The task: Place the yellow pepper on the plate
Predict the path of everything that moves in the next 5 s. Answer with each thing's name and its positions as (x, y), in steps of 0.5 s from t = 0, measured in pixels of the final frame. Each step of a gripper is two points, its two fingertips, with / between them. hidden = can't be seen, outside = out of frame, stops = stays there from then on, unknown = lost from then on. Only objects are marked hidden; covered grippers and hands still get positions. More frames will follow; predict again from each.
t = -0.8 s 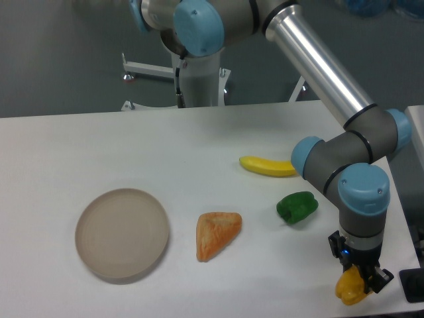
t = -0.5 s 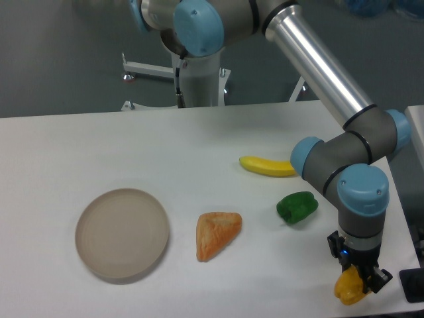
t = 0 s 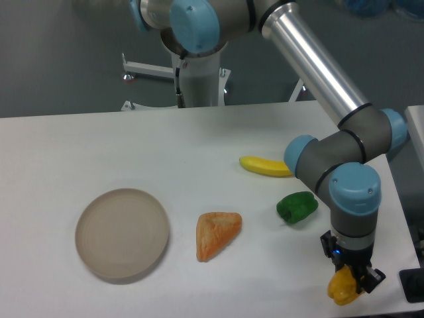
yellow bell pepper: (344, 286) (313, 270) (236, 247) (158, 225) (130, 222) (122, 222) stops
gripper: (363, 291)/(344, 274) (333, 272)/(315, 256) (255, 247)/(238, 233) (169, 221)/(150, 212) (139, 220)/(121, 212) (131, 221)/(114, 213) (129, 222)/(112, 213) (134, 223)/(104, 208) (162, 223)/(131, 206) (211, 228)/(181, 207) (262, 237)/(233, 213)

